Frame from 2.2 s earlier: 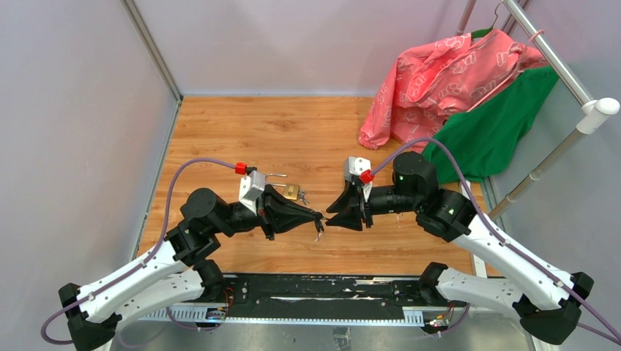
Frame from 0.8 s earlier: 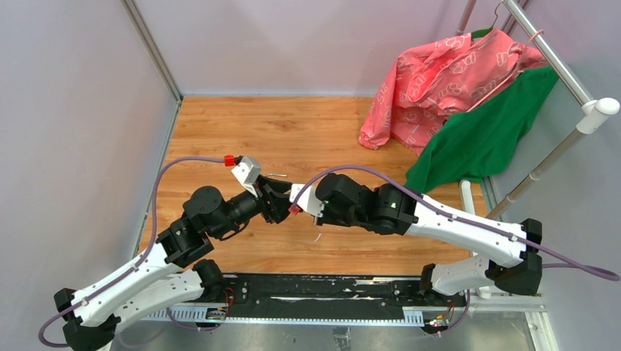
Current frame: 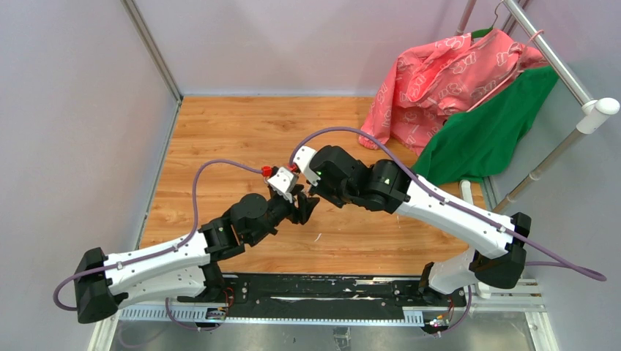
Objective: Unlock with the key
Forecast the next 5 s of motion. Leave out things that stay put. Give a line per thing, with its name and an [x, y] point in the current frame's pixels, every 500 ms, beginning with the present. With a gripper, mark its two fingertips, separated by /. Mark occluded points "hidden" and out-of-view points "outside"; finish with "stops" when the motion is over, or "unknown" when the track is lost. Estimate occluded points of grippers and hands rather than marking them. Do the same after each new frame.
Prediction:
black-headed key bunch: hidden hidden [315, 190] [322, 191] [326, 195] [331, 198] [335, 201] [332, 197] [322, 181] [310, 171] [328, 192]
robot's left gripper: [304, 186]/[319, 197] [297, 171]/[313, 177] [288, 164]/[303, 168] [308, 183]/[322, 197] [312, 181]/[325, 204] [329, 190]/[334, 202] [338, 200]/[338, 200] [334, 192]/[334, 192] [319, 173]/[319, 173] [310, 164]/[310, 164] [330, 178]/[330, 178]
robot's right gripper: [328, 188]/[328, 188] [328, 188]/[328, 188] [333, 193]/[333, 193] [339, 194]/[339, 194] [341, 201]/[341, 201] [344, 204]/[344, 204] [348, 205]/[348, 205] [346, 204]/[346, 204] [337, 197]/[337, 197] [343, 210]/[356, 193] [345, 203]/[353, 184]

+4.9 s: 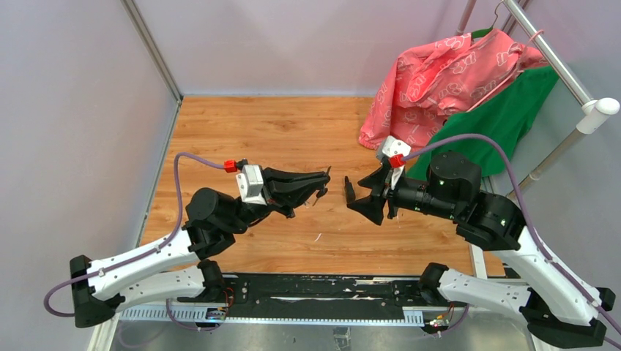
black-headed key bunch: [322, 188] [340, 204] [342, 211] [345, 215] [345, 214] [343, 207] [341, 193] [338, 178] [327, 185] [322, 191] [315, 188]
robot's left gripper: [327, 176]/[327, 176] [346, 194]/[346, 195] [346, 198]/[346, 198] [349, 202]/[349, 202] [348, 202]/[348, 202] [348, 200]/[347, 204] [333, 164]/[345, 194] [315, 172]/[336, 196] [318, 176]/[339, 201] [315, 174]/[333, 189] [319, 179]/[328, 186]
robot's right gripper: [346, 203]/[356, 183] [344, 202]/[349, 185] [346, 201]/[349, 189] [346, 199]/[347, 194] [346, 203]/[347, 194] [347, 198]/[347, 198] [342, 179]/[342, 179] [343, 160]/[343, 160] [335, 168]/[335, 168] [331, 175]/[331, 175] [328, 177]/[328, 177]

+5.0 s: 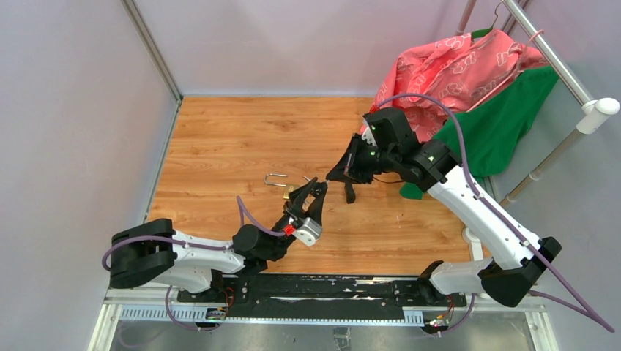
black-headed key bunch: [315, 188] [310, 188] [309, 192] [310, 190] [303, 229] hidden hidden hidden hidden hidden hidden
black padlock: [349, 190] [349, 190] [349, 190] [349, 190] [349, 190] [349, 190] [349, 188] [346, 182] [344, 177] [344, 177] [347, 183]
robot's left gripper: [319, 178]/[328, 186] [325, 185]/[327, 187] [321, 185]/[322, 185] [314, 189]/[314, 190] [308, 207]/[309, 207] [308, 209]/[308, 210] [308, 210]/[308, 210] [309, 210]/[309, 211] [307, 207]/[308, 208] [319, 203]/[320, 204] [331, 203]/[332, 203]
robot's right gripper: [328, 177]/[328, 177] [328, 180]/[328, 180] [324, 174]/[343, 184] [351, 167]/[378, 169] [339, 183]/[364, 180] [339, 193]/[357, 192] [343, 196]/[356, 194] [347, 194]/[354, 194] [337, 180]/[344, 182] [340, 185]/[346, 190] [343, 187]/[349, 193]

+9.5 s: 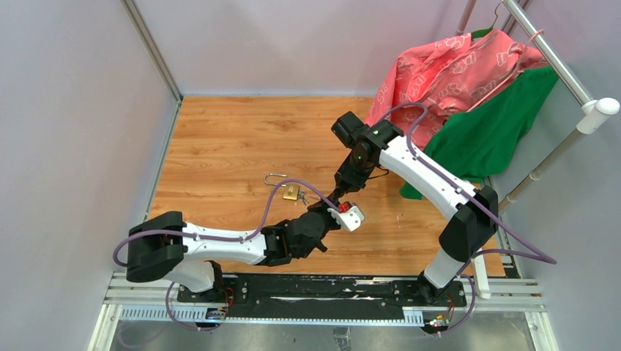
black-headed key bunch: [336, 197] [333, 197] [331, 198] [332, 200] [339, 205] [345, 210] [349, 199] [335, 195] [324, 192] [321, 203] [314, 211]
black padlock: [343, 183] [341, 183] [339, 182] [340, 183] [345, 187] [350, 189] [351, 180] [338, 169] [328, 162] [324, 170] [319, 178]
robot's left gripper: [336, 193]/[336, 194] [331, 194]/[331, 195] [331, 196]/[331, 196] [331, 195]/[331, 196] [322, 182]/[330, 201] [298, 184]/[320, 209] [280, 180]/[307, 198] [301, 181]/[319, 195] [316, 189]/[325, 206] [321, 186]/[326, 202] [322, 189]/[324, 198]
robot's right gripper: [339, 188]/[346, 193] [333, 187]/[340, 192] [332, 189]/[339, 194] [332, 188]/[339, 193] [335, 193]/[342, 197] [346, 190]/[353, 194] [348, 180]/[355, 182] [332, 175]/[337, 175] [319, 167]/[321, 165] [319, 177]/[317, 174] [311, 191]/[309, 186]

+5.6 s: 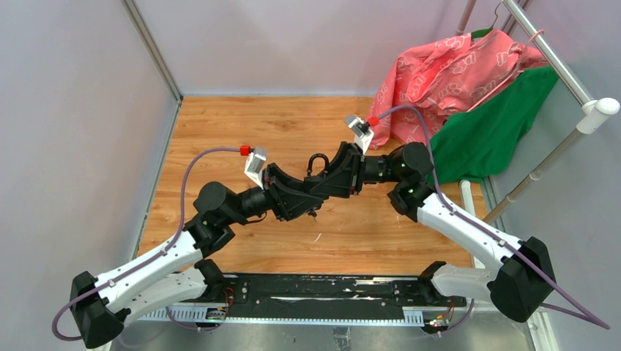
black-headed key bunch: [312, 211] [307, 223] [304, 229] [303, 230] [302, 231] [302, 232] [303, 232] [304, 233] [309, 234] hidden hidden
black padlock: [317, 178] [320, 194] [322, 203] [323, 205] [325, 207] [325, 208] [327, 211] [328, 213] [330, 218] [331, 222] [331, 225]
robot's left gripper: [321, 189]/[323, 197] [320, 198]/[322, 204] [319, 210]/[322, 216] [322, 212]/[325, 218] [321, 211]/[323, 217] [320, 210]/[323, 217] [313, 207]/[317, 213] [318, 213]/[321, 220] [322, 217]/[325, 224] [322, 215]/[325, 223] [325, 220]/[331, 226]
robot's right gripper: [310, 190]/[308, 185] [310, 194]/[305, 178] [313, 177]/[322, 159] [311, 179]/[321, 163] [326, 189]/[340, 174] [330, 191]/[344, 179] [338, 193]/[353, 185] [339, 200]/[352, 194] [332, 210]/[344, 204] [338, 221]/[350, 217] [371, 184]/[393, 183]

